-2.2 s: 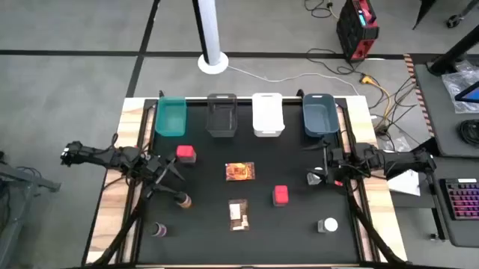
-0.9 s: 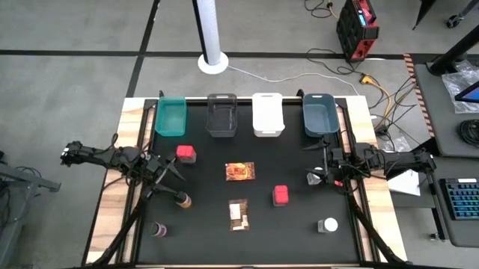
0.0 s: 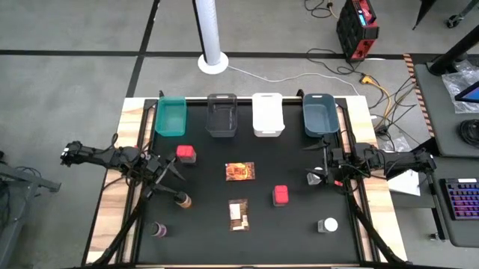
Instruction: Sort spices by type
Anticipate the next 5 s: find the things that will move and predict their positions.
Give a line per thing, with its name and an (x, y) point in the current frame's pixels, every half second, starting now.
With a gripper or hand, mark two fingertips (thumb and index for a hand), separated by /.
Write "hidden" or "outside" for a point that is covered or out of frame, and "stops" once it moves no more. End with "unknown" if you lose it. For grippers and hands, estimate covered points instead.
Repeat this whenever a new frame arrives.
left gripper: (178, 194)/(185, 181) (173, 186)/(178, 170) (159, 180)/(165, 161) (150, 175)/(157, 155) (172, 166)/(178, 152) (177, 167)/(182, 152) (182, 169)/(187, 152) (186, 169)/(190, 151) (188, 165)/(191, 148) (186, 164)/(189, 148) (183, 164)/(186, 148)
right gripper: (305, 170)/(302, 149) (305, 170)/(302, 149) (307, 163)/(305, 143) (308, 157)/(308, 138) (307, 161)/(305, 142) (306, 162)/(304, 143) (305, 163)/(303, 144) (304, 163)/(303, 144) (306, 158)/(306, 139) (297, 152)/(298, 133) (284, 146)/(289, 128)

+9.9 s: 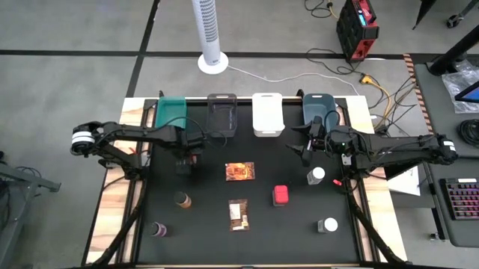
spice jar with red square lid: (188, 155) (198, 149) (212, 137) (225, 124) (226, 111) (223, 106) (223, 106) (221, 108) stops
left gripper: (189, 162)/(190, 150) (197, 156)/(200, 144) (209, 143)/(215, 133) (220, 128)/(230, 120) (220, 113)/(231, 108) (217, 107)/(229, 103) (216, 107)/(229, 103) (215, 110)/(228, 106) stops

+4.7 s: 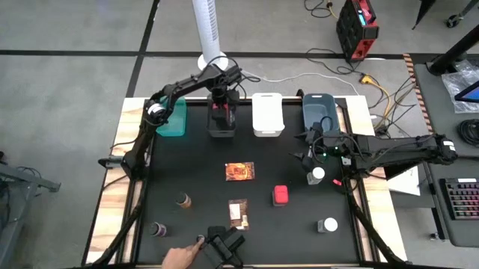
left gripper: (212, 113)/(230, 109) (212, 111)/(230, 107) (212, 110)/(231, 106) (212, 111)/(231, 107) (213, 113)/(231, 108) (212, 115)/(230, 109) (212, 113)/(230, 108) (218, 126)/(234, 118) (221, 145)/(232, 132) (215, 159)/(218, 144) (208, 161)/(210, 148)
right gripper: (288, 153)/(293, 136) (288, 153)/(293, 136) (288, 153)/(293, 136) (288, 153)/(293, 136) (288, 153)/(293, 136) (288, 153)/(293, 136) (288, 153)/(293, 136) (288, 153)/(293, 136) (288, 151)/(293, 134) (293, 150)/(296, 133) (302, 157)/(303, 141)
hand on the left: (192, 260)/(203, 239) (193, 259)/(204, 238) (194, 259)/(204, 238) outside outside (193, 268)/(201, 257) (194, 268)/(201, 261) outside outside outside outside

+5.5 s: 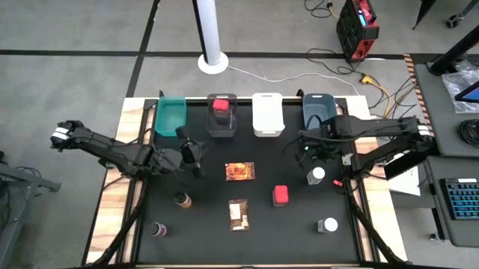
small bottle with white cap: (315, 176) (315, 176) (317, 176) (316, 176) (314, 172) (307, 150) (313, 121) (319, 99) (318, 102) (316, 104) (316, 106)
right gripper: (308, 167)/(307, 151) (313, 176)/(310, 161) (317, 181)/(313, 166) (317, 180)/(313, 168) (314, 176)/(312, 166) (306, 153)/(307, 144) (311, 121)/(317, 119) (315, 95)/(325, 100) (314, 98)/(324, 102) (312, 101)/(322, 105) (311, 103)/(322, 107)

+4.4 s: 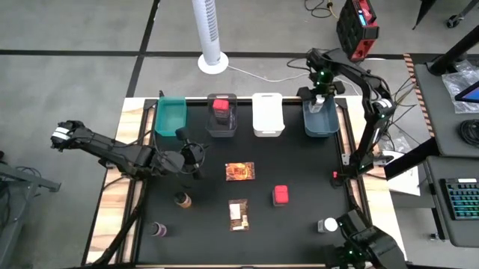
left gripper: (207, 159)/(208, 145) (207, 159)/(208, 145) (207, 159)/(208, 145) (207, 159)/(208, 145) (208, 160)/(208, 145) (209, 162)/(211, 148) (210, 171)/(213, 157) (209, 190)/(215, 176) (185, 204)/(195, 192) (179, 207)/(189, 195) (178, 206)/(189, 194)
right gripper: (312, 101)/(323, 105) (311, 103)/(322, 106) (310, 105)/(322, 108) (307, 105)/(324, 109) (307, 104)/(324, 107) (306, 106)/(322, 110) (300, 119)/(312, 118) (288, 149)/(292, 134) (286, 150)/(290, 135) stops

